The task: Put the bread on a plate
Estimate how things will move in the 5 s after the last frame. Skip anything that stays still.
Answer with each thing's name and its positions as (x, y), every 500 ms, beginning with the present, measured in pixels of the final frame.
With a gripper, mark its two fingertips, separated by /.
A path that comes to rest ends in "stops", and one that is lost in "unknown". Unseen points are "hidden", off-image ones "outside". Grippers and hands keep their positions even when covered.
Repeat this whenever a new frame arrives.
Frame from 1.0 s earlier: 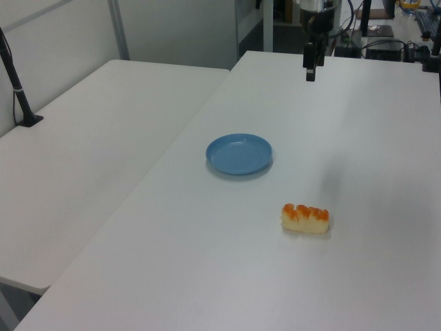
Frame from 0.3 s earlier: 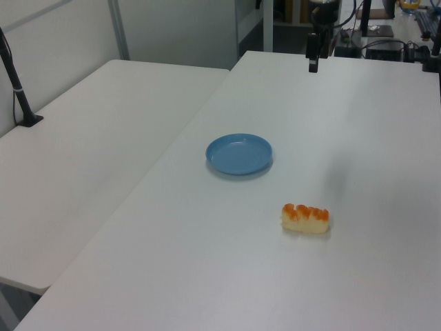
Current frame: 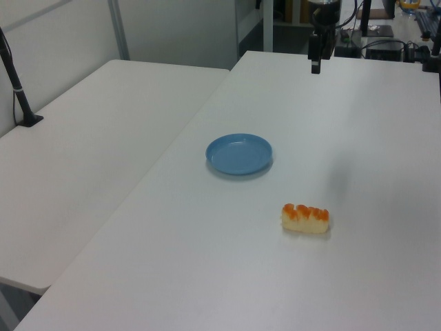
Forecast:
bread roll with orange top: (305, 219) (305, 219) (305, 219) (305, 219) (305, 219) (305, 219) (305, 220) (288, 188) (266, 146) (252, 139) (243, 152)
gripper: (325, 60)/(316, 73) (327, 63)/(319, 77) (324, 70)/(317, 85) (316, 103)/(313, 120) (308, 154)/(309, 176) (305, 192)/(306, 217) (302, 215)/(303, 238) (285, 191)/(283, 198) (262, 146)/(259, 153) (249, 132)/(243, 140) (246, 129)/(233, 145)

